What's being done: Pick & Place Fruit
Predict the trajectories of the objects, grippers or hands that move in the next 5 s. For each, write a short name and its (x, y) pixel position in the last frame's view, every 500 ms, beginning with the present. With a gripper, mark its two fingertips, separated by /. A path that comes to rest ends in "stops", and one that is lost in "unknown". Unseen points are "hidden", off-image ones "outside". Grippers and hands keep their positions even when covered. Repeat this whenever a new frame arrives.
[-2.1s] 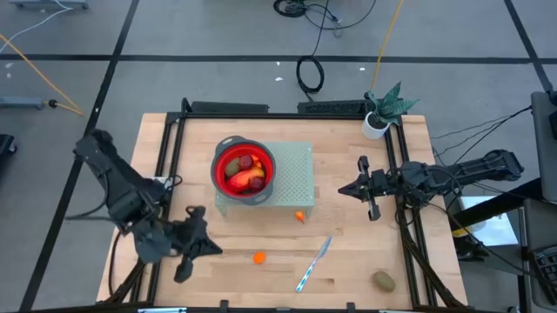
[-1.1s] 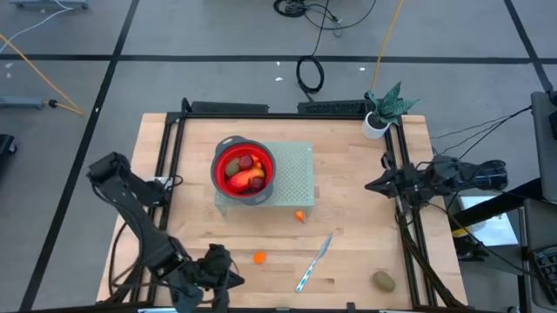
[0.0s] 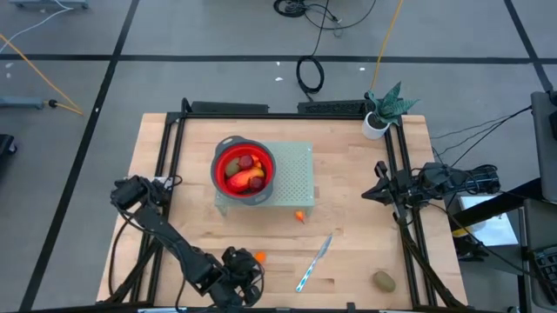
small orange fruit: (259, 257) (259, 257) (259, 257) (259, 257) (259, 257) (259, 257) (259, 257) (259, 257) (258, 262) (250, 273) (231, 291)
robot's left gripper: (260, 274)/(260, 274) (263, 268)/(265, 272) (260, 260)/(269, 274) (255, 253)/(264, 269) (255, 247)/(264, 262) (254, 247)/(263, 261) (257, 249)/(266, 263) (256, 253)/(262, 262) (262, 266)/(265, 272) (262, 271)/(262, 279) (252, 283)/(251, 294)

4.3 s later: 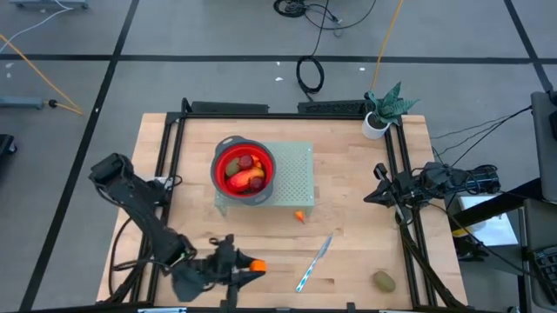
small orange fruit: (258, 266) (239, 284) (220, 301) hidden (193, 266) (232, 200) (242, 179) (249, 156) (247, 154) (245, 152) hidden
robot's left gripper: (265, 266)/(266, 273) (257, 277)/(256, 287) (240, 303)/outside outside (196, 266)/(189, 280) (236, 198)/(238, 205) (245, 172)/(252, 177) (251, 146)/(259, 150) (269, 142)/(276, 148) (251, 142)/(255, 147) (234, 157)/(239, 160)

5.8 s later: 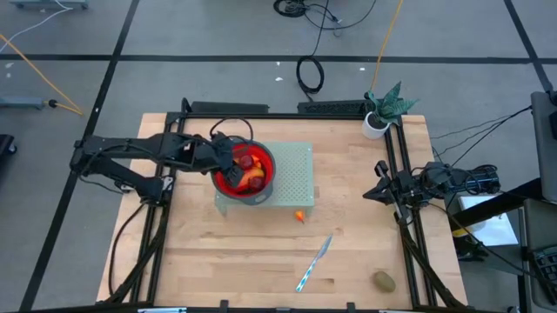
robot's left gripper: (233, 159)/(239, 165) (229, 159)/(237, 166) (224, 168)/(227, 171) (220, 186)/(220, 187) (222, 201)/(222, 201) (214, 193)/(214, 193) (208, 193)/(208, 193) (207, 191)/(207, 191) (200, 187)/(200, 187) (194, 187)/(194, 187) (189, 186)/(189, 187)
robot's right gripper: (363, 197)/(363, 196) (366, 194)/(366, 194) (366, 199)/(366, 199) (362, 212)/(362, 212) (361, 237)/(361, 237) (357, 256)/(357, 256) (361, 271)/(361, 271) (367, 274)/(367, 274) (367, 274)/(367, 274) (379, 281)/(379, 281) (385, 285)/(385, 285)

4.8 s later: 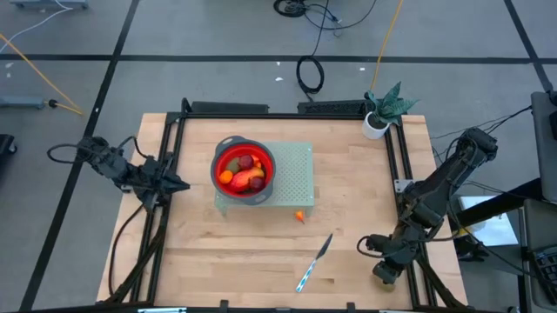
brown kiwi: (384, 281) (384, 281) hidden hidden hidden hidden hidden hidden hidden hidden (333, 232)
robot's left gripper: (191, 188)/(191, 188) (189, 187)/(189, 187) (188, 189)/(188, 189) (188, 190)/(188, 190) (193, 199)/(192, 199) (195, 203)/(195, 204) stops
robot's right gripper: (387, 285)/(387, 285) (384, 288)/(384, 288) (386, 284)/(386, 284) (385, 283)/(385, 283) (381, 290)/(385, 284) (379, 296)/(389, 281) (383, 294)/(394, 280) (377, 292)/(389, 281) (378, 291)/(387, 283) (349, 271)/(356, 266) (323, 233)/(327, 228)

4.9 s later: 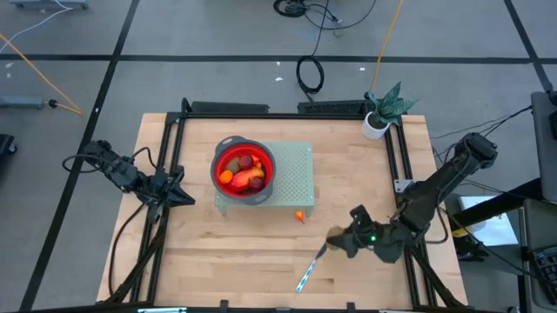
brown kiwi: (336, 237) (319, 208) (313, 190) (312, 181) (308, 169) (288, 156) (268, 152) (261, 159) (260, 163) (260, 163) (264, 164)
robot's left gripper: (195, 203)/(194, 204) (196, 201)/(196, 202) (198, 194)/(198, 195) (200, 191)/(199, 192) stops
robot's right gripper: (327, 240)/(331, 235) (309, 212)/(311, 202) (302, 196)/(304, 181) (303, 184)/(307, 170) (301, 176)/(305, 160) (279, 161)/(283, 146) (257, 159)/(260, 145) (251, 167)/(252, 153) (252, 170)/(254, 156) (253, 172)/(254, 158) (253, 174)/(255, 156)

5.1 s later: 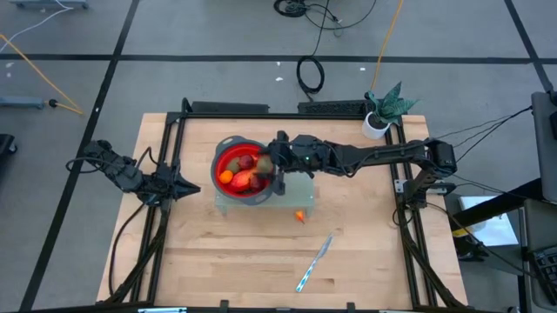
robot's left gripper: (200, 190)/(200, 191) (200, 190)/(200, 191) (200, 190)/(200, 191) (200, 190)/(200, 192) (200, 191)/(200, 192) (200, 192)/(199, 193) (197, 195)/(196, 195) (196, 196)/(196, 196) (197, 195)/(197, 195) (195, 201)/(195, 202) (195, 202)/(195, 202)
robot's right gripper: (253, 173)/(255, 154) (255, 171)/(258, 152) (278, 210)/(277, 195) (294, 242)/(293, 232) (301, 257)/(301, 253) (306, 259)/(306, 259) (312, 258)/(312, 258) (305, 241)/(305, 241) (297, 241)/(297, 241) (290, 245)/(290, 245) (295, 247)/(295, 247)

